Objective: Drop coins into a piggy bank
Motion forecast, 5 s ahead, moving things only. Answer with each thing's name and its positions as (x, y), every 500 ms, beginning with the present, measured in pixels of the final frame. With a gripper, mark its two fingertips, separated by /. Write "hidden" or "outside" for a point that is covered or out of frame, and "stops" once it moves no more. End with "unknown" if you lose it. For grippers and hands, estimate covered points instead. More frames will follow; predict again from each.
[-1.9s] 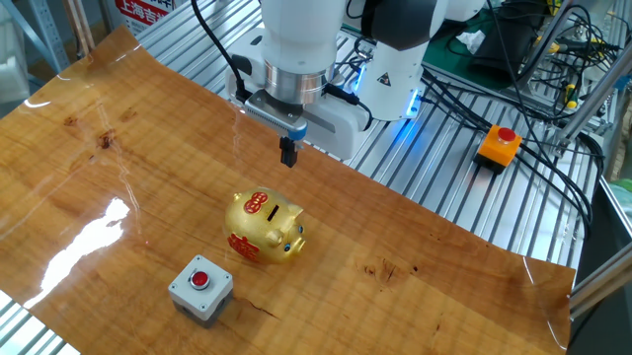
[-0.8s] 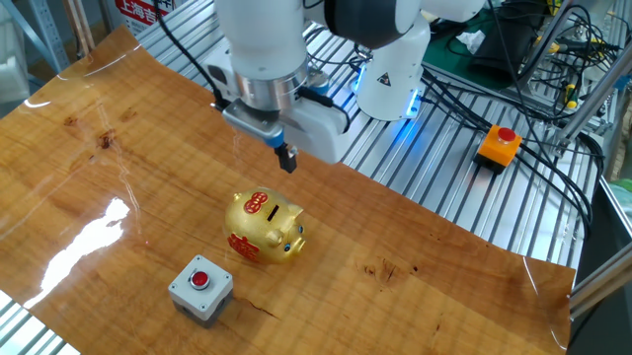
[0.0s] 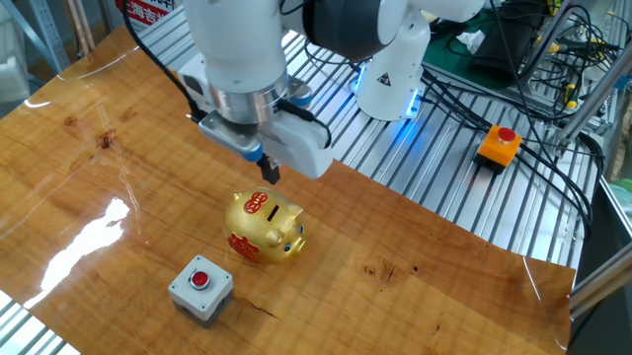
gripper: (273, 178)/(273, 178) (263, 182)/(263, 182) (263, 182)/(263, 182) (264, 181)/(264, 181) (261, 182)/(261, 182) (250, 188)/(250, 188) (248, 193)/(248, 193) (235, 212)/(235, 212) (225, 224)/(225, 224) (222, 236)/(222, 236) (219, 244)/(219, 244)

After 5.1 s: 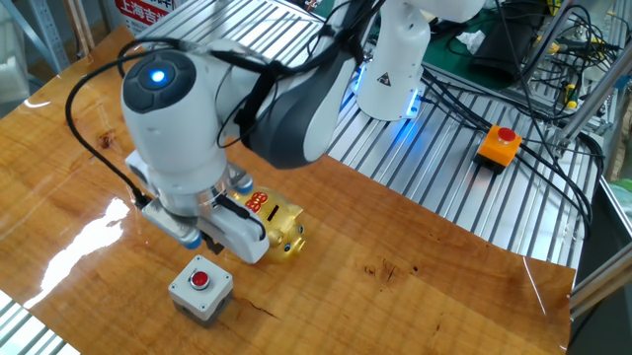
gripper: (217, 248)/(217, 248) (207, 255)/(207, 255) (196, 262)/(196, 262) (189, 267)/(189, 267) (189, 271)/(189, 271) stops

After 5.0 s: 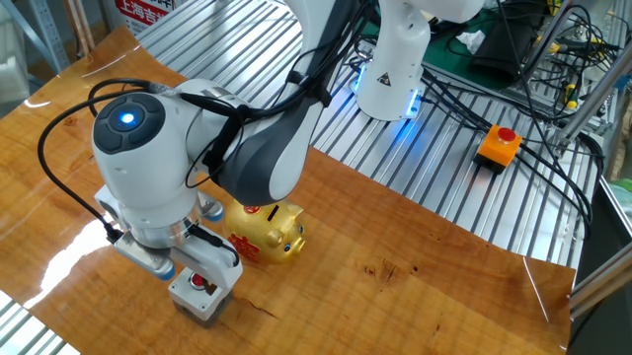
gripper: (190, 275)/(190, 275) (169, 263)/(210, 288) (169, 263)/(210, 288) (169, 263)/(210, 288) (169, 263)/(210, 288) (169, 263)/(210, 288) (169, 263)/(210, 288) (172, 261)/(212, 287) (180, 244)/(221, 270) (193, 215)/(234, 243) (194, 215)/(235, 243)

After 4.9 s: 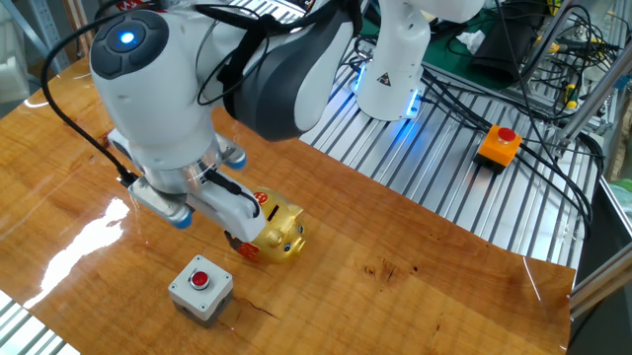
gripper: (194, 215)/(235, 243) (198, 209)/(239, 238) (208, 205)/(249, 236) (189, 232)/(229, 262) (182, 248)/(222, 276) (175, 256)/(217, 283) (172, 260)/(214, 285) stops

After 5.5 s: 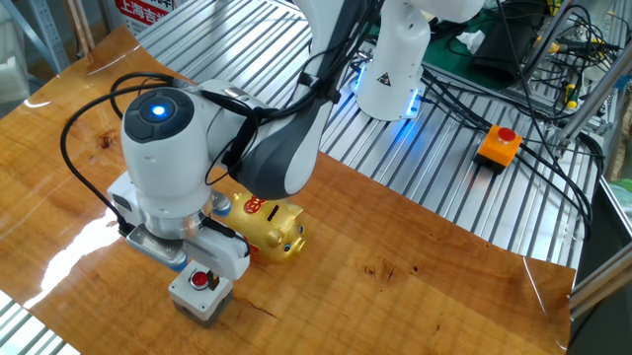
small silver coin: (193, 275) (193, 275) (193, 275) (193, 275) (195, 277) (196, 277) (201, 278) (202, 267) (203, 258) (214, 248) (234, 239)
gripper: (170, 260)/(212, 284) (170, 261)/(212, 284) (170, 261)/(212, 284) (170, 261)/(212, 284) (196, 277)/(196, 277) (197, 277)/(197, 277) (202, 274)/(202, 274) (203, 260)/(203, 260) (204, 251)/(204, 251) (224, 240)/(224, 240) (236, 235)/(236, 235)

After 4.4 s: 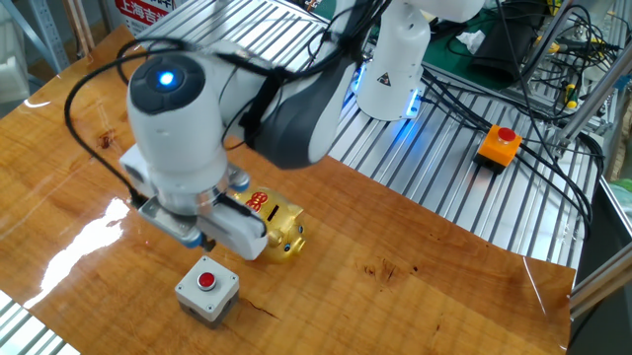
small silver coin: (209, 249) (234, 240) (236, 239) (231, 245) (221, 256) (211, 266) (221, 260) (230, 254) (238, 249) (252, 241) (261, 232)
gripper: (212, 243)/(212, 243) (233, 237)/(233, 237) (237, 235)/(237, 235) (239, 235)/(239, 235) (238, 241)/(238, 241) (211, 262)/(211, 262) (215, 257)/(215, 257) (225, 252)/(225, 252) (237, 245)/(237, 245) (250, 237)/(250, 237) (259, 228)/(259, 228)

